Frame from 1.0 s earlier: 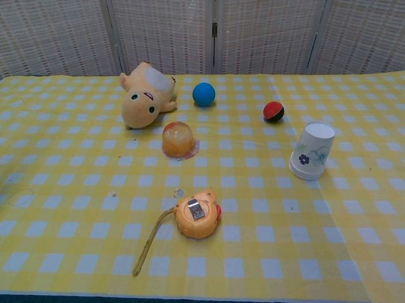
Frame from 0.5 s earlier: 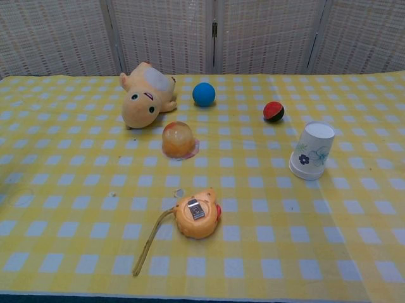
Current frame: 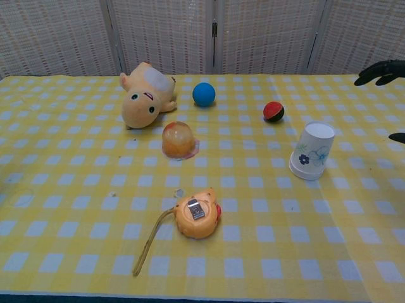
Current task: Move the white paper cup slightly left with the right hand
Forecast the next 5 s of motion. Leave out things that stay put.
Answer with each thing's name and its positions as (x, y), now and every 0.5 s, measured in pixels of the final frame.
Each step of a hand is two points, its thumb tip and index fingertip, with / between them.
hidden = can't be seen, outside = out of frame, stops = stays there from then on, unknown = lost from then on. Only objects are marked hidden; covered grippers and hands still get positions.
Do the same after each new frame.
white paper cup with dark blue flower: (312, 149) (312, 149) (312, 149) (312, 149) (311, 145) (318, 124) (310, 104) (282, 130) (273, 149) (272, 154) (272, 156)
right robot hand: (389, 136)/(355, 84) (343, 144)/(311, 108) (333, 139)/(307, 114) (328, 139)/(305, 120) (327, 135)/(305, 117) (337, 114)/(312, 95) (331, 93)/(304, 72) (299, 120)/(275, 101) (289, 138)/(265, 116) (296, 137)/(266, 104) outside

